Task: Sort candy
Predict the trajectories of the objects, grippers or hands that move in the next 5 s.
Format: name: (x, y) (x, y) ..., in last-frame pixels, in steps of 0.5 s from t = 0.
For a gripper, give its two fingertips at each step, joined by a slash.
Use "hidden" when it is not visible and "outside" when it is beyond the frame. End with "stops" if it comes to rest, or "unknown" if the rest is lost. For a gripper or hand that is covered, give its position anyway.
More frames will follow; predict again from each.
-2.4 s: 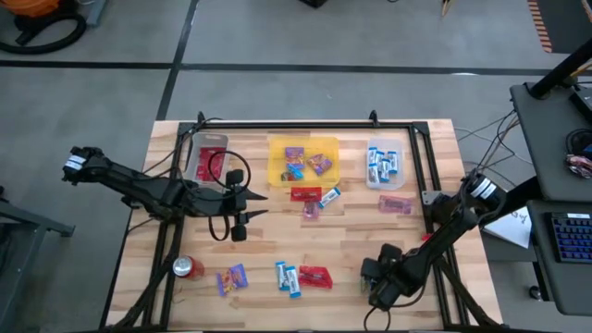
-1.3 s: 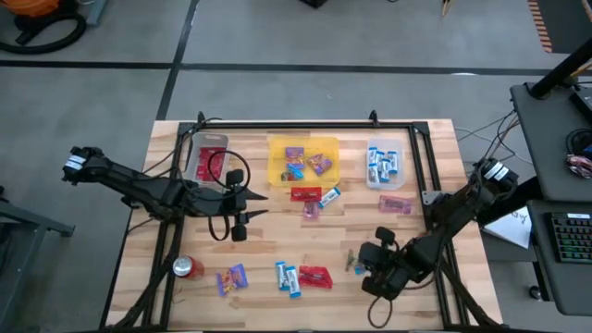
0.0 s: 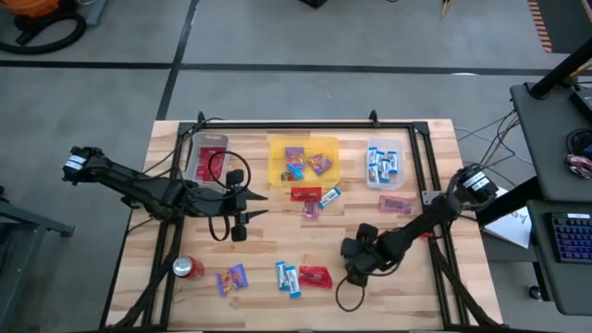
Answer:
robot's left gripper: (267, 199)/(268, 209) (267, 199)/(268, 209) (267, 200)/(268, 209) (267, 200)/(268, 209) (267, 200)/(268, 210) (267, 200)/(268, 210) (266, 201)/(267, 210) (265, 203)/(266, 212) (274, 221)/(273, 231) (283, 248)/(278, 260) (284, 258)/(278, 269)
robot's right gripper: (348, 266)/(353, 246) (351, 260)/(353, 251) (339, 244)/(339, 243) (312, 164)/(313, 163) (311, 159)/(314, 155) (305, 157)/(312, 148) (299, 168)/(305, 158) (302, 221)/(302, 208) (323, 264)/(321, 251) (340, 282)/(338, 269) (341, 284)/(339, 270)

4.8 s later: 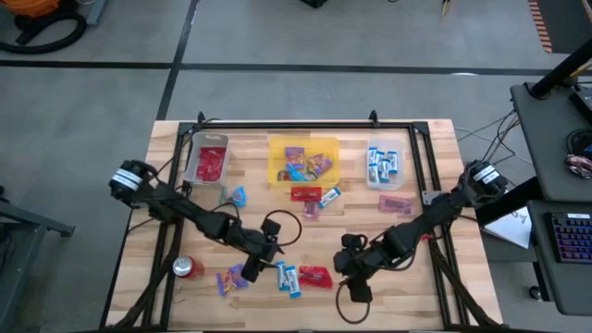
blue and white candy bar: (282, 276) (282, 276) (282, 276) (285, 268) (293, 252) (300, 243) (304, 239) (304, 237) (304, 234) hidden hidden
robot's left gripper: (283, 255)/(278, 266) (282, 262)/(278, 271) (280, 266)/(280, 267) (283, 263)/(283, 263) (291, 238)/(291, 238) (297, 232)/(297, 232) (301, 231)/(301, 231) (301, 230)/(301, 230) (295, 217)/(295, 221) (289, 216)/(289, 220) (289, 216)/(290, 219)
robot's right gripper: (341, 284)/(339, 270) (340, 283)/(339, 269) (339, 280)/(338, 266) (325, 261)/(327, 248) (307, 246)/(311, 235) (303, 248)/(306, 235) (302, 244)/(304, 235) (303, 240)/(303, 239) (306, 232)/(306, 231) (366, 161)/(367, 161) (390, 162)/(391, 162)

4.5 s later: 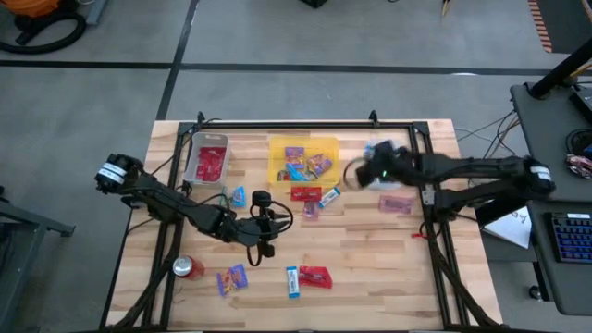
robot's left gripper: (289, 216)/(289, 220) (289, 216)/(290, 219) (289, 216)/(289, 219) (289, 216)/(289, 219) (288, 232)/(288, 235) (256, 224)/(257, 228) (281, 247)/(281, 251) (301, 263)/(298, 278) (313, 264)/(309, 280) (313, 228)/(311, 241) (311, 205)/(310, 216)
robot's right gripper: (366, 161)/(367, 161) (390, 162)/(391, 162) (390, 167)/(394, 166) (389, 162)/(395, 160) (368, 169)/(373, 166) (347, 217)/(349, 210) (345, 255)/(346, 247) (351, 281)/(351, 273) (353, 286)/(354, 278) (350, 281)/(351, 273) (348, 276)/(349, 268)

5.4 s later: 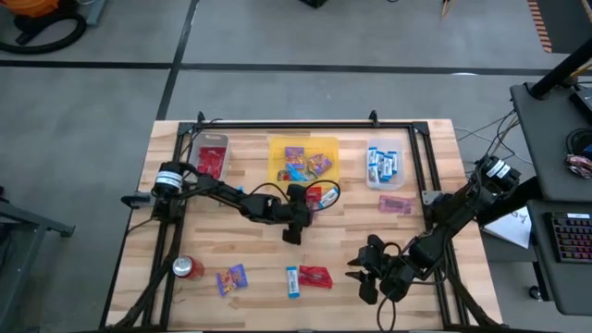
pink candy packet: (312, 206) (312, 206) (311, 206) (311, 210) (315, 219) (319, 229) (323, 239) stops
robot's left gripper: (309, 207)/(308, 218) (310, 207)/(309, 215) (309, 212)/(309, 212) (311, 221)/(311, 221) (313, 226)/(313, 226) (320, 229)/(320, 229) (315, 231)/(315, 231) (309, 228)/(309, 228) (288, 221)/(288, 221) stops
robot's right gripper: (347, 274)/(348, 266) (345, 271)/(347, 263) (345, 270)/(346, 262) (341, 256)/(343, 248) (336, 246)/(338, 238) (331, 238)/(334, 230) (331, 236)/(333, 229) (325, 243)/(328, 236) (323, 240)/(326, 234) (317, 244)/(326, 232) (318, 241)/(324, 233)

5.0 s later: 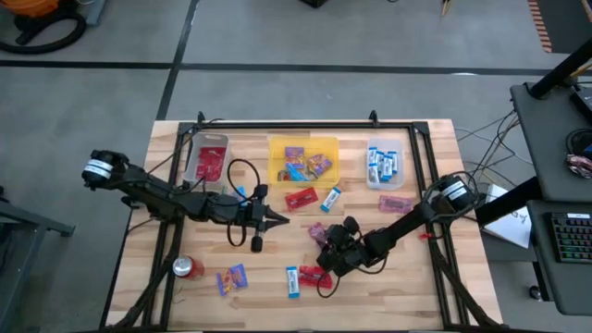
pink candy packet: (322, 238) (318, 237) (313, 237) (308, 236) (301, 234) (297, 228) (260, 206) (214, 179) (206, 172) stops
robot's left gripper: (289, 221)/(289, 221) (290, 222)/(290, 223) (291, 226)/(291, 232) (298, 228)/(294, 241) (302, 232)/(302, 235) (302, 228)/(302, 228) (268, 200)/(268, 200) (220, 162)/(220, 162) (203, 152)/(203, 152) (201, 148)/(206, 153) (225, 150)/(231, 156)
robot's right gripper: (318, 241)/(324, 233) (319, 242)/(321, 238) (317, 238)/(318, 235) (308, 240)/(308, 237) (304, 236)/(304, 234) (305, 234)/(306, 224) (318, 213)/(320, 201) (315, 217)/(318, 205) stops

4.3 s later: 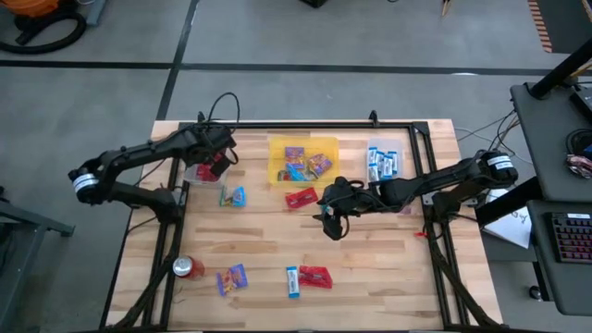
pink candy packet: (395, 204) (395, 204) (395, 204) (395, 204) (395, 204) (395, 204) (395, 204) hidden (390, 216) (404, 213) (407, 212)
robot's left gripper: (202, 149)/(205, 151) (206, 148)/(213, 154) (250, 167)/(255, 174) (262, 181)/(265, 189) (263, 182)/(266, 190) (266, 182)/(269, 190) (267, 181)/(270, 190) (268, 182)/(271, 190) (271, 185)/(274, 193) stops
robot's right gripper: (314, 216)/(317, 204) (314, 216)/(318, 204) (314, 215)/(318, 205) (357, 217)/(366, 209) (382, 213)/(392, 206) (387, 214)/(396, 206) (382, 211)/(391, 204) (384, 212)/(388, 208) (366, 219)/(366, 219) (373, 215)/(373, 215) (400, 203)/(400, 203)

